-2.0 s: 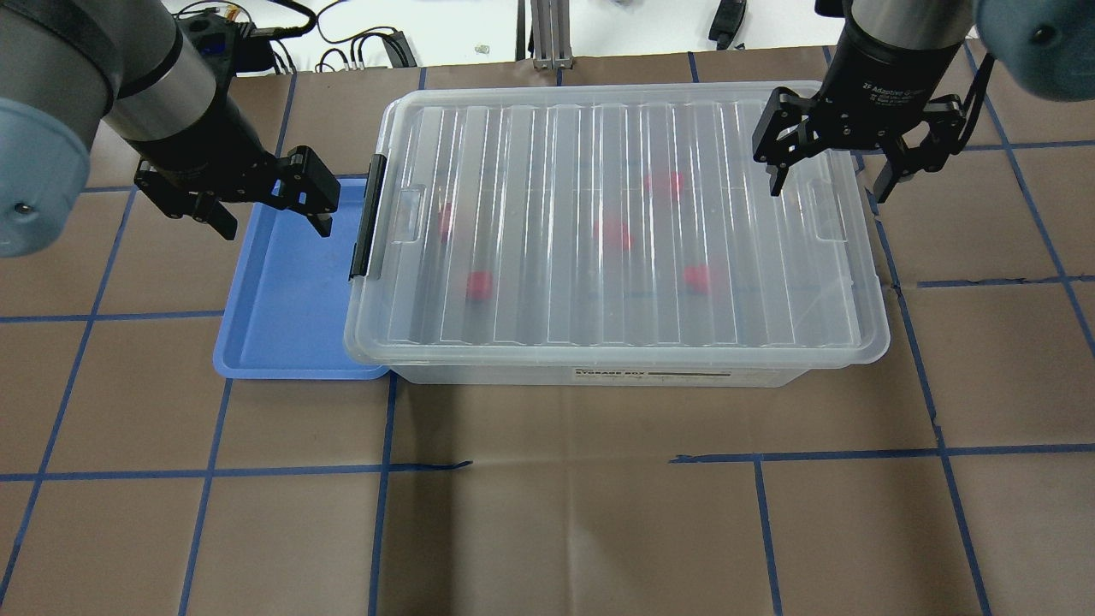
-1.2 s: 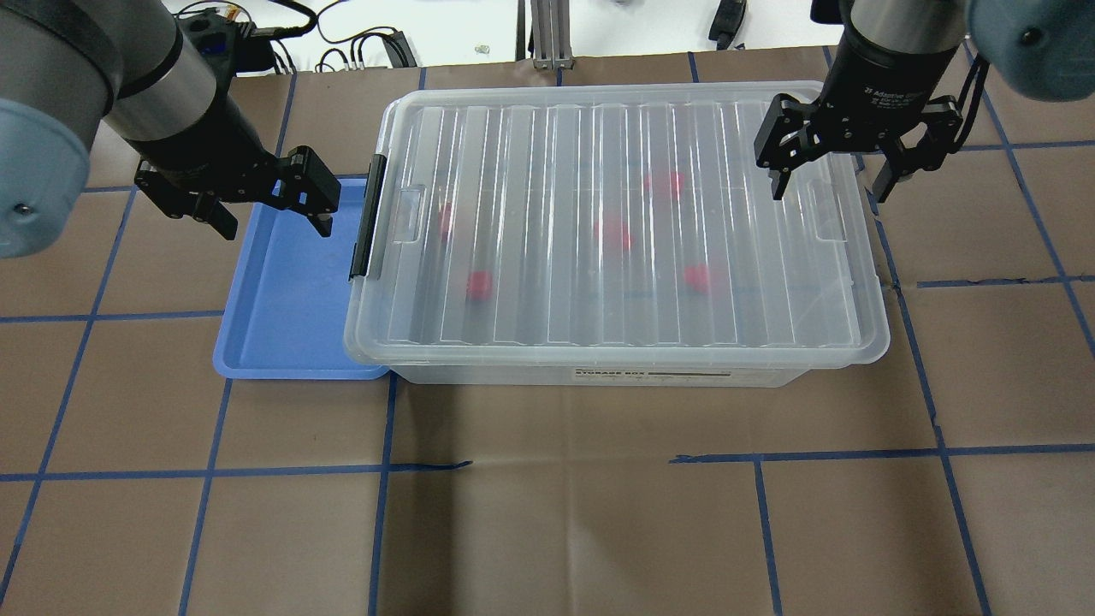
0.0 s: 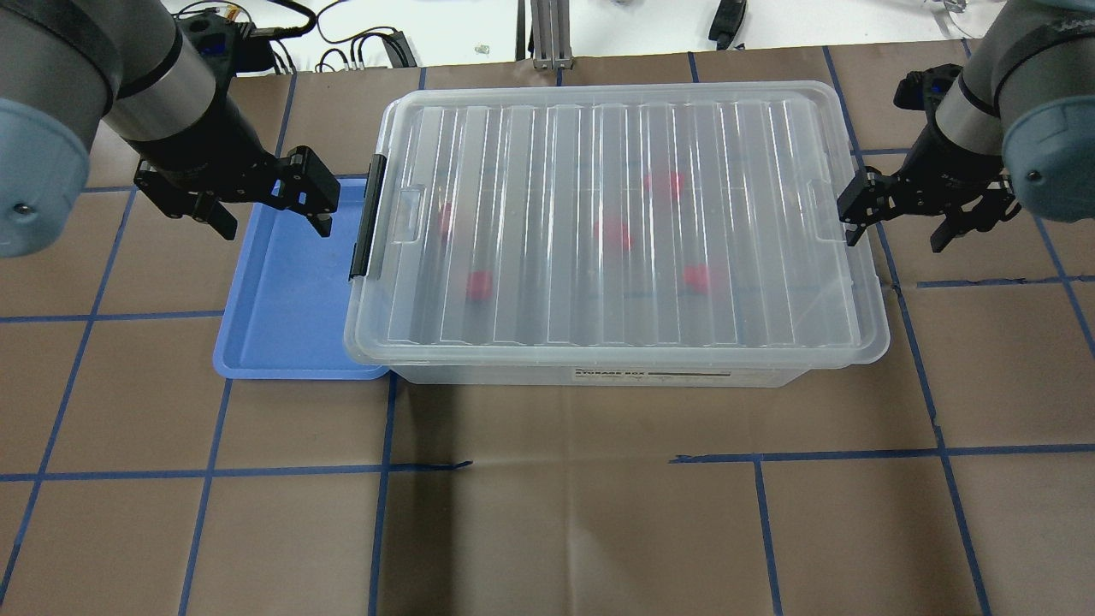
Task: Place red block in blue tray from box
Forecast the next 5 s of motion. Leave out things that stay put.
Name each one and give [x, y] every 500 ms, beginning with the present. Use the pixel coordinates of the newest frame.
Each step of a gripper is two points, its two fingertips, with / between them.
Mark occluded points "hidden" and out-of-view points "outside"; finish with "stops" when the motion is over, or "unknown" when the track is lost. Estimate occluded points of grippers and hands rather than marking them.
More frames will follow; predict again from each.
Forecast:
clear ribbed plastic lid: [619, 219] [619, 219] [624, 217] [666, 218] [724, 219] [762, 218] [777, 217] stops
red block: [476, 286] [476, 286] [476, 286] [476, 286] [476, 286] [476, 286] [476, 286] [476, 286] [476, 286] [476, 286] [466, 261]
robot's left gripper: [236, 230]/[323, 227] [237, 231]/[324, 228] [244, 223]/[327, 229] [257, 203]/[317, 243] [293, 182]/[311, 247] [372, 172]/[377, 238] [446, 196]/[446, 257] [455, 222]/[455, 277] [465, 238]/[465, 289] [472, 251]/[472, 297] [471, 263]/[471, 282]
robot's right gripper: [852, 239]/[931, 246] [850, 247]/[927, 252] [855, 239]/[931, 239] [895, 237]/[970, 233] [963, 242]/[1039, 236] [1032, 238]/outside [1088, 209]/outside [1071, 159]/outside [931, 138]/[1032, 143] [800, 148]/[896, 158] [774, 157]/[869, 165]

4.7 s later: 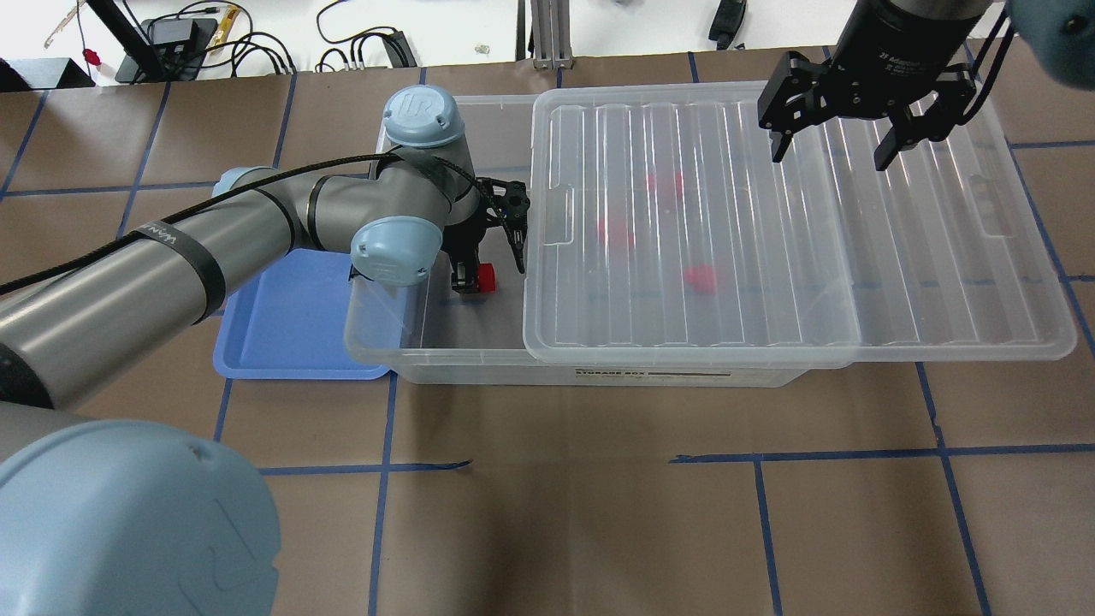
clear ribbed plastic lid: [780, 217] [780, 217] [780, 217] [780, 217] [780, 217] [780, 217] [780, 217] [780, 217] [739, 218] [693, 219] [654, 219]
red block: [476, 279] [458, 246] [409, 217] [314, 213] [299, 252] [316, 278] [318, 287] stops
robot's left gripper: [472, 265]/[472, 289] [465, 249]/[466, 269] [406, 205]/[407, 227] [291, 201]/[288, 224] [298, 246]/[293, 267] [312, 267]/[308, 287] [315, 274]/[311, 294] [318, 270]/[312, 298] [291, 221]/[279, 276] [248, 201]/[239, 266] [237, 195]/[259, 257]
robot's right gripper: [779, 155]/[874, 164] [774, 158]/[868, 166] [773, 159]/[867, 167] [790, 153]/[884, 158] [913, 143]/[1008, 143] [1079, 174]/outside [1088, 223]/outside [1047, 243]/outside [995, 240]/[1067, 243] [946, 255]/[1017, 258] [906, 250]/[976, 252]

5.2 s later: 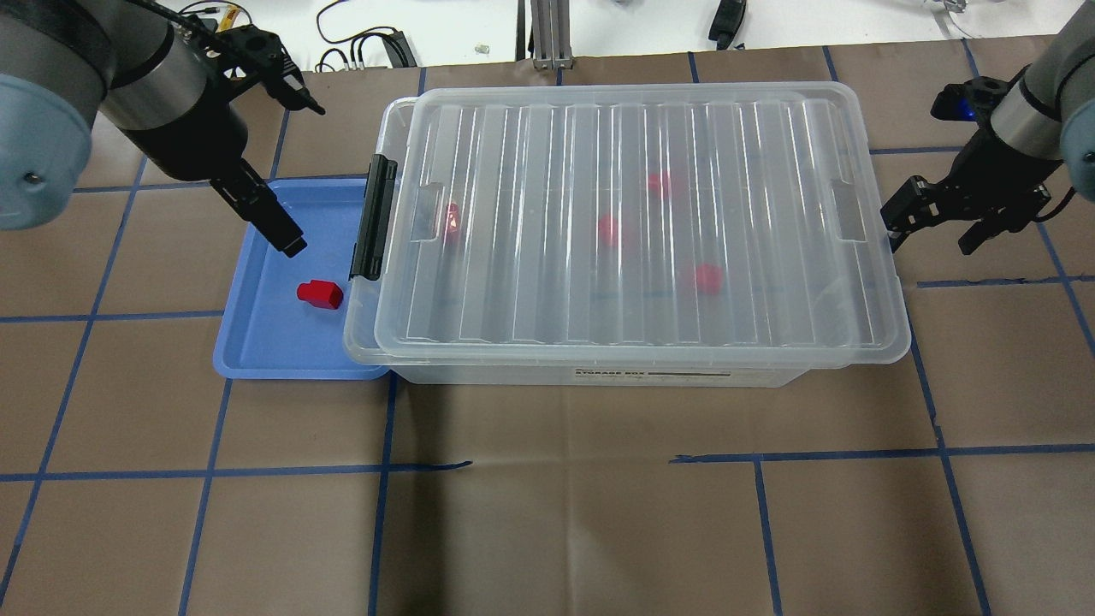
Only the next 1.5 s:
robot's left gripper: [249, 197]/[295, 247] [272, 208]/[355, 216] [269, 199]/[356, 195] [263, 195]/[351, 192]
robot's right gripper: [891, 247]/[962, 249] [890, 225]/[964, 225] [893, 166]/[980, 167] [793, 154]/[885, 158]

